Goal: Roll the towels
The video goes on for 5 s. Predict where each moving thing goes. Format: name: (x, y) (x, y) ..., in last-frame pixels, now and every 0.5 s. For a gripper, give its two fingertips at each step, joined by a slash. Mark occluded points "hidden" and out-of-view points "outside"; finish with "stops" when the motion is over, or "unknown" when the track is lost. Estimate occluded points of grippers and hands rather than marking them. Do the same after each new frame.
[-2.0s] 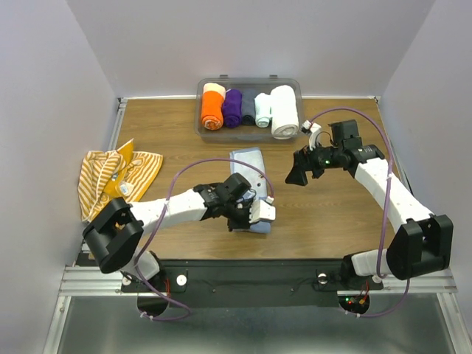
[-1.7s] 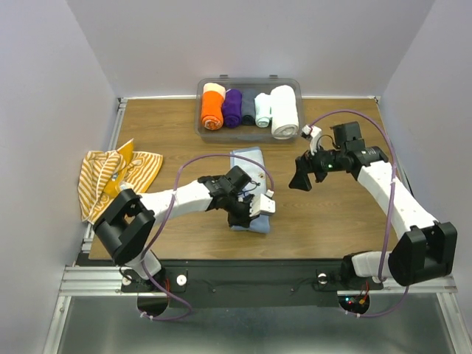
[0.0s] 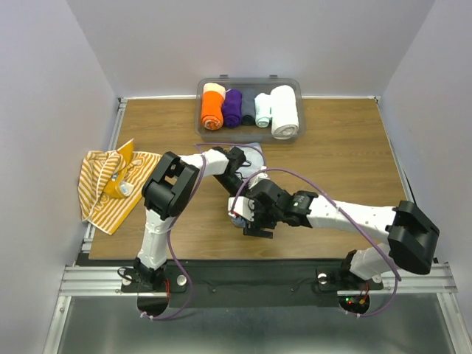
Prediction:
light blue towel: (247, 185) (248, 185) (250, 191) stops
robot's left gripper: (250, 220)/(250, 220) (248, 220)/(248, 221) (244, 205)/(244, 208) (205, 179)/(209, 188) (216, 209)/(213, 231) (243, 218)/(237, 241) (246, 225)/(244, 231) (249, 235)/(249, 238) (249, 227)/(248, 231) (252, 229)/(253, 230) (252, 228)/(252, 228)
robot's right gripper: (255, 231)/(256, 209) (255, 230)/(256, 214) (254, 230)/(254, 230) (253, 226)/(253, 226) (253, 227)/(253, 227) (254, 227)/(254, 227) (253, 226)/(253, 226) (257, 207)/(261, 199) (277, 179)/(285, 164) (285, 196)/(292, 176) (262, 232)/(262, 212)

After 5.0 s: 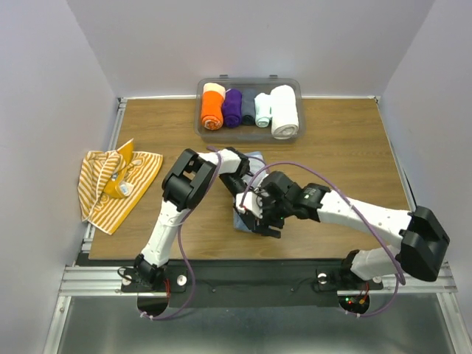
light blue towel: (249, 192) (249, 191) (247, 192) (249, 192) (246, 192) (246, 192) (244, 193) (243, 192) (243, 190) (240, 189) (239, 189)
robot's left gripper: (252, 228)/(252, 228) (250, 227)/(250, 227) (243, 215)/(244, 217) (200, 167)/(206, 178) (219, 207)/(216, 232) (242, 213)/(236, 234) (241, 220)/(240, 222) (244, 223)/(244, 226) (244, 220)/(244, 221) (242, 218)/(242, 218) (241, 218)/(241, 218)
robot's right gripper: (262, 232)/(262, 213) (256, 236)/(257, 216) (255, 229)/(255, 229) (252, 227)/(253, 227) (247, 227)/(247, 227) (247, 226)/(247, 226) (247, 223)/(248, 223) (269, 166)/(277, 163) (283, 182)/(294, 165) (255, 221)/(257, 198) (250, 222)/(249, 214)

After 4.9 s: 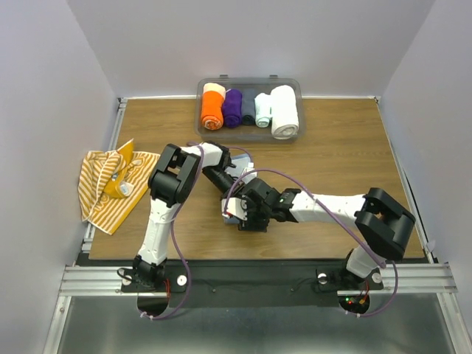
light blue towel: (239, 189) (240, 192) (238, 198) (236, 199) (236, 199) (236, 199) (235, 199) (234, 197) (233, 196) (232, 196) (236, 198)
robot's left gripper: (241, 217)/(241, 218) (233, 200)/(233, 204) (184, 174)/(190, 185) (208, 206)/(206, 230) (231, 213)/(224, 234) (228, 221)/(227, 227) (231, 220)/(230, 225) (233, 217)/(233, 219) (232, 217)/(232, 218) (231, 217)/(230, 218) (219, 185)/(219, 193)
robot's right gripper: (250, 227)/(250, 212) (247, 224)/(247, 222) (243, 228)/(243, 227) (237, 226)/(237, 226) (238, 225)/(239, 226) (238, 219)/(243, 222) (258, 169)/(264, 167) (271, 186)/(279, 169) (242, 220)/(244, 196) (238, 226)/(237, 210) (240, 220)/(240, 218)

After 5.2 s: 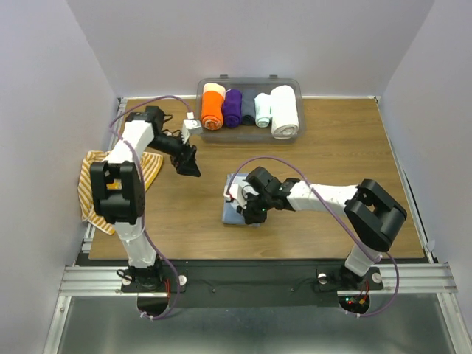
light blue towel: (242, 199) (242, 204) (244, 206) (246, 206) (247, 208) (247, 207) (245, 207) (245, 214) (242, 215) (238, 214) (235, 221)
robot's left gripper: (197, 162)/(202, 176) (196, 178)/(201, 203) (237, 207)/(232, 233) (242, 216)/(240, 229) (244, 223)/(243, 228) (244, 218)/(244, 223) (246, 217)/(247, 219) (244, 224)/(245, 224) (242, 222)/(243, 222) (234, 204)/(234, 206) (178, 136)/(191, 155)
robot's right gripper: (247, 222)/(247, 220) (245, 226)/(246, 225) (247, 226)/(247, 226) (248, 227)/(248, 226) (248, 199)/(252, 197) (271, 165)/(280, 154) (269, 202)/(278, 183) (252, 221)/(255, 196) (250, 237)/(249, 214) (244, 227)/(244, 225) (240, 232)/(240, 230)

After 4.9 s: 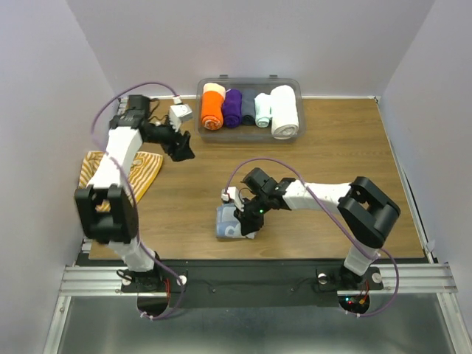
robot's left gripper: (188, 142)/(197, 157) (193, 186)/(198, 211) (224, 215)/(219, 239) (230, 216)/(226, 236) (233, 225)/(231, 232) (235, 228)/(233, 235) (235, 224)/(234, 230) (235, 218)/(234, 221) (232, 218)/(232, 220) (230, 217)/(230, 219) (228, 215)/(228, 218)
robot's right gripper: (241, 233)/(241, 231) (237, 232)/(237, 231) (238, 231)/(238, 230) (238, 231)/(238, 231) (239, 222)/(242, 223) (267, 163)/(273, 160) (279, 177)/(288, 165) (278, 202)/(285, 183) (248, 230)/(249, 206) (238, 230)/(237, 207) (239, 223)/(239, 215)

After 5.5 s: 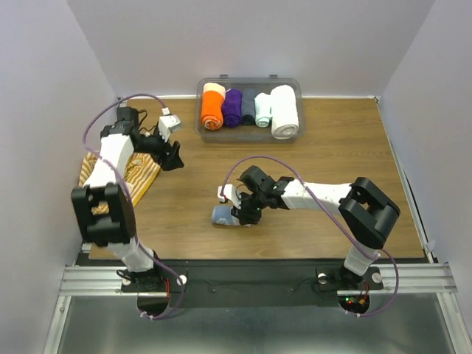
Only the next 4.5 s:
light blue towel: (232, 216) (232, 220) (233, 222) (234, 223) (235, 224) (237, 212) (242, 145) (231, 101) (224, 90) (226, 93)
robot's left gripper: (175, 152)/(185, 166) (198, 201)/(199, 228) (228, 212)/(224, 236) (233, 214)/(230, 233) (236, 219)/(234, 230) (238, 222)/(237, 233) (248, 172)/(252, 181) (221, 85)/(230, 86) (221, 96)/(229, 94) (222, 96)/(230, 95)
robot's right gripper: (241, 224)/(241, 218) (240, 226)/(240, 222) (241, 230)/(241, 227) (242, 232)/(242, 229) (243, 232)/(244, 231) (255, 198)/(258, 193) (285, 159)/(293, 154) (292, 158)/(299, 155) (290, 164)/(297, 163) (290, 165)/(297, 164)

